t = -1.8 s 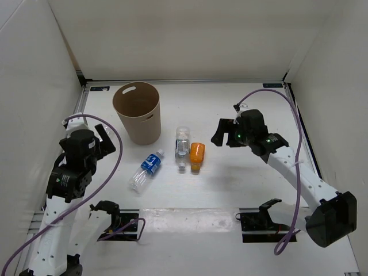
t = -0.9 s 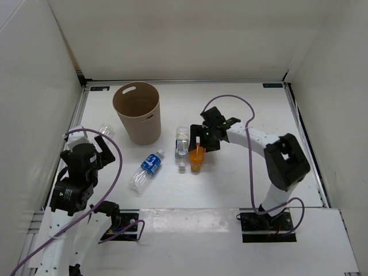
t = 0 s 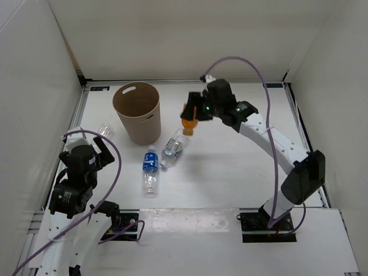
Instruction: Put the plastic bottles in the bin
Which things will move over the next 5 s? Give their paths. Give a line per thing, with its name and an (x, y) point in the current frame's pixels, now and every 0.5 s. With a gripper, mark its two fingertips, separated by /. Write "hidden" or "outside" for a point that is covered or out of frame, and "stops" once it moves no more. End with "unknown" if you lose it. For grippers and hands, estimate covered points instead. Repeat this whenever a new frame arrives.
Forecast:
orange bottle: (189, 119) (162, 85) hidden (142, 121) stops
clear bottle with pale label: (174, 148) (174, 148) (174, 148) (174, 148) (175, 149) (175, 149) (174, 150) (180, 144) (189, 119) (168, 87) (145, 90)
robot's right gripper: (182, 116)/(194, 115) (141, 80)/(154, 75) (133, 93)/(150, 84) (179, 85)/(198, 84) (175, 136)/(190, 140) (168, 138)/(182, 145) (169, 143)/(181, 149) (175, 139)/(187, 145) (185, 121)/(197, 124) (161, 81)/(176, 76) (133, 84)/(149, 76)

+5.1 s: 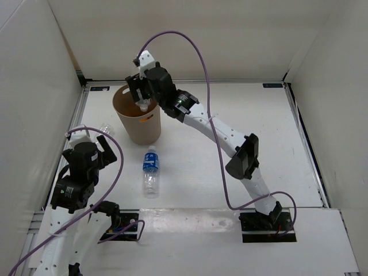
clear bottle with pale label: (141, 92) (142, 109) stops
bottle with blue label: (151, 171) (151, 171) (151, 171) (152, 171) (152, 165) (137, 122) (126, 82) (132, 83) (134, 110) (130, 111) (130, 111)
robot's left gripper: (87, 158)/(109, 149) (91, 157)/(113, 149) (122, 166)/(139, 159) (137, 167)/(155, 163) (148, 169)/(161, 168) (146, 148)/(160, 148) (119, 79)/(137, 77) (119, 78)/(142, 76) (77, 101)/(101, 93) (77, 140)/(95, 129) (90, 145)/(108, 139)
robot's right gripper: (133, 87)/(150, 77) (172, 76)/(194, 69) (220, 119)/(240, 117) (226, 139)/(243, 137) (226, 144)/(243, 140) (233, 146)/(251, 143) (232, 147)/(250, 145) (233, 148)/(251, 145) (232, 150)/(249, 146) (230, 152)/(247, 147) (229, 153)/(247, 147)

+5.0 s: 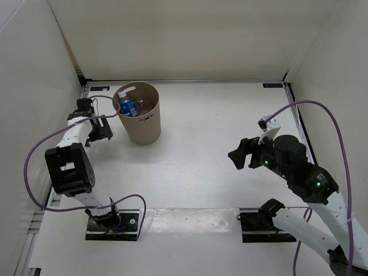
clear unlabelled bottle: (97, 143) (98, 142) (99, 141) (98, 128) (97, 95) (128, 75) (133, 108) (127, 110) stops
robot's left gripper: (90, 145)/(108, 139) (92, 145)/(108, 140) (96, 145)/(110, 141) (89, 133)/(104, 126) (90, 100)/(105, 93) (119, 77)/(135, 73) (115, 83)/(137, 78) (90, 115)/(113, 107) (98, 147)/(120, 142) (107, 142)/(128, 140) (104, 147)/(126, 145)
robot's right gripper: (229, 153)/(247, 147) (229, 153)/(247, 147) (229, 154)/(247, 147) (228, 154)/(247, 147) (228, 154)/(246, 147) (229, 153)/(247, 147) (229, 152)/(248, 147) (233, 149)/(252, 146) (248, 145)/(266, 151) (247, 148)/(264, 157) (242, 149)/(258, 156)

